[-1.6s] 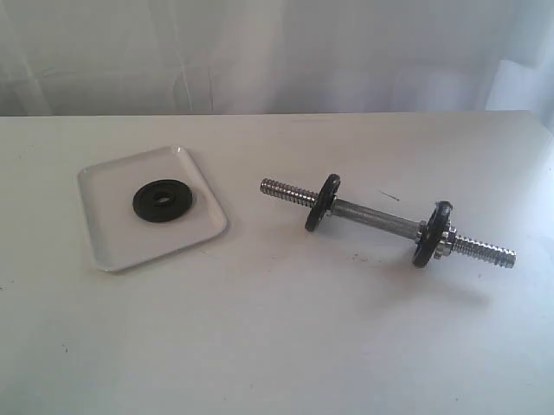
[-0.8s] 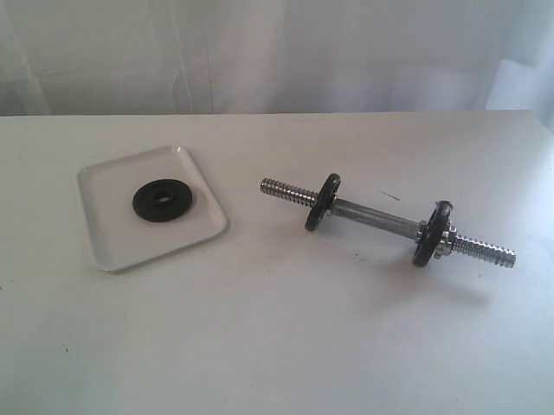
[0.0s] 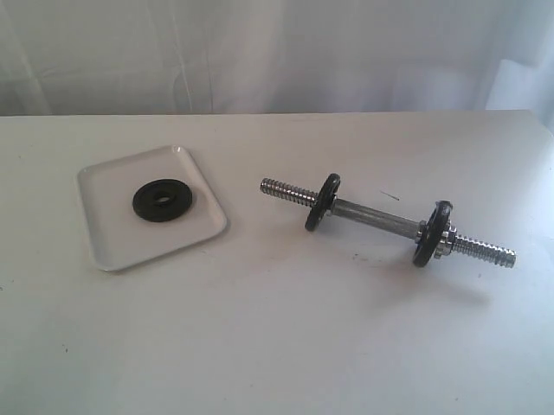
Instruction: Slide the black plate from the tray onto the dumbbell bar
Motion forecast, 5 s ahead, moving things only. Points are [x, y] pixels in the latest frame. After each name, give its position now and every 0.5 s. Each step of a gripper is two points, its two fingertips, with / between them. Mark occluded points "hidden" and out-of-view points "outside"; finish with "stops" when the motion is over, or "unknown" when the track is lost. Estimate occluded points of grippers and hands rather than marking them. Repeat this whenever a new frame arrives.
robot's right gripper: outside outside outside [496, 108]/[496, 108] [408, 147]/[408, 147] [370, 73]/[370, 73] [348, 109]/[369, 97] [333, 148]/[381, 111] [350, 212]/[386, 172] [330, 244]/[360, 206] [327, 246]/[351, 215]

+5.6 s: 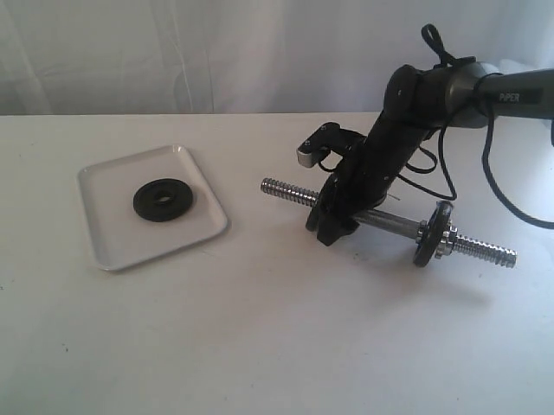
chrome dumbbell bar with plates: [383, 220] [383, 225] [379, 222] [362, 230] [361, 231] [354, 232] [351, 232] [348, 233] [345, 233] [341, 231] [338, 230]
robot's left gripper: outside outside outside outside outside outside outside outside [32, 105]/[35, 105] [179, 175]/[181, 176] [148, 172]/[196, 191]
robot's right gripper: [325, 243]/[349, 213] [334, 239]/[341, 228] [327, 237]/[334, 225] [312, 254]/[314, 240] [311, 257]/[313, 243] [304, 257]/[307, 244] [298, 258]/[302, 245] [296, 257]/[300, 244] [293, 256]/[297, 243] [289, 252]/[294, 240] [284, 249]/[290, 237]

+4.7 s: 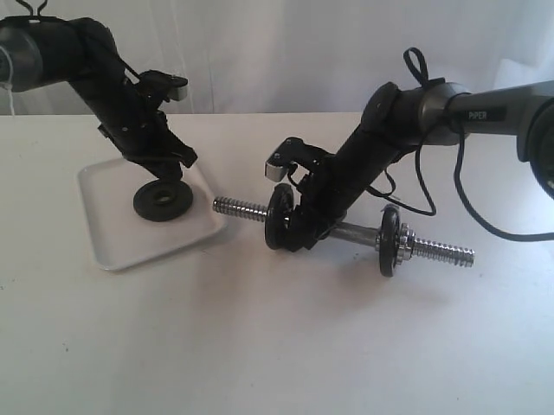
black weight plate: [163, 200] [163, 200] [163, 200] [163, 200] [163, 200] [164, 200] [169, 200] [174, 201] [170, 175] [172, 152] [180, 139]
chrome dumbbell bar with plates: [339, 231] [338, 230] [338, 230] [338, 230] [338, 230] [338, 230] [338, 230] [338, 230] [333, 229] [322, 224] [311, 209]
robot's left gripper: [165, 173]/[182, 180] [147, 172]/[195, 192] [146, 171]/[189, 198] [154, 173]/[185, 208] [155, 180]/[176, 220] [157, 184]/[175, 224] [167, 188]/[188, 225] [165, 186]/[187, 223] [161, 184]/[187, 204] [157, 158]/[189, 146] [164, 158]/[197, 137]
robot's right gripper: [285, 250]/[291, 238] [284, 249]/[290, 237] [284, 249]/[290, 237] [284, 249]/[290, 237] [284, 248]/[290, 237] [284, 248]/[289, 236] [284, 248]/[289, 236] [284, 250]/[289, 238] [281, 247]/[287, 235] [269, 242]/[274, 230] [258, 218]/[265, 207]

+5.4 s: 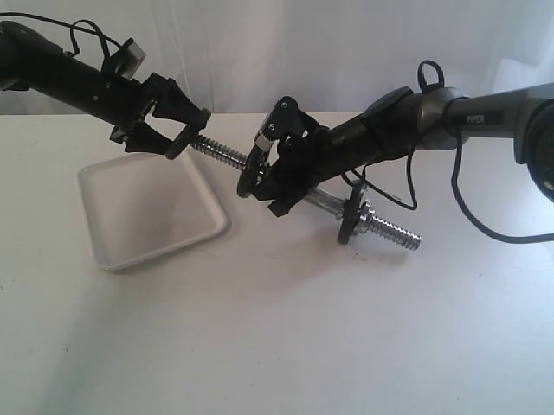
black weight plate: [188, 134] [196, 137] [196, 136] [192, 129] [191, 113] [203, 118] [211, 125] [220, 155] [234, 191] [197, 246] [181, 251]
chrome dumbbell bar with plates: [304, 192] [303, 192] [303, 191] [301, 182] [299, 173] [295, 170] [292, 171] [293, 187] [295, 206] [264, 238] [252, 243]
robot's left gripper: [177, 155]/[209, 127] [185, 157]/[218, 127] [186, 158]/[219, 127] [182, 149]/[215, 117] [184, 136]/[215, 99] [194, 137]/[225, 100] [202, 142]/[235, 112] [199, 153]/[234, 138] [186, 122]/[218, 110] [156, 116]/[166, 118] [153, 119]/[155, 120]
robot's right gripper: [252, 195]/[259, 182] [252, 192]/[260, 179] [251, 190]/[257, 177] [248, 181]/[254, 167] [246, 170]/[252, 156] [242, 165]/[249, 151] [240, 165]/[247, 151] [242, 184]/[248, 170] [246, 218]/[248, 203] [214, 270]/[212, 252] [204, 274]/[203, 255]

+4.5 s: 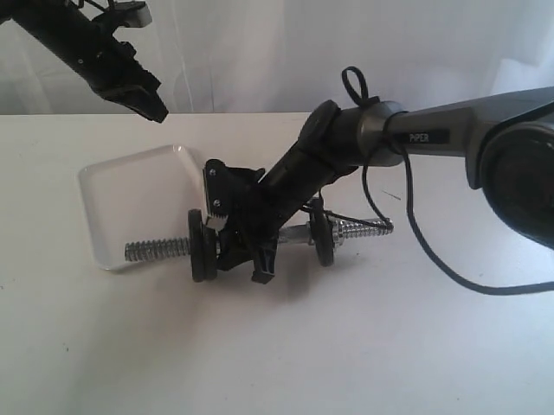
black weight plate: [197, 246] [181, 251] [181, 248] [171, 250] [164, 259] [163, 258] [163, 249] stops
chrome dumbbell bar with plates: [264, 238] [252, 243] [252, 241] [247, 240] [244, 246] [244, 246] [242, 238] stops
robot's left gripper: [156, 116]/[166, 118] [153, 119]/[155, 120] [152, 120]/[154, 120] [152, 120]/[154, 120] [151, 120]/[153, 120] [151, 120]/[152, 121] [145, 122]/[146, 123] [137, 122]/[140, 123] [72, 133]/[75, 134] outside outside
robot's right gripper: [214, 270]/[212, 252] [204, 274]/[203, 255] [203, 268]/[204, 250] [194, 276]/[199, 234] [190, 285]/[199, 223] [188, 276]/[196, 213] [195, 260]/[205, 196] [217, 181]/[217, 181] [232, 154]/[232, 154] [319, 182]/[319, 182] [482, 193]/[482, 193]

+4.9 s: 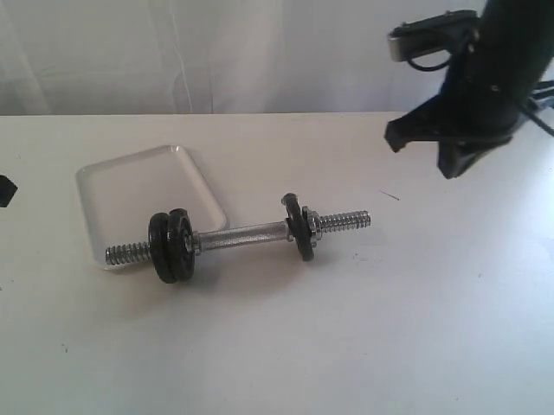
robot's right gripper: [443, 176]/[443, 176] outside outside outside outside outside outside outside outside outside outside

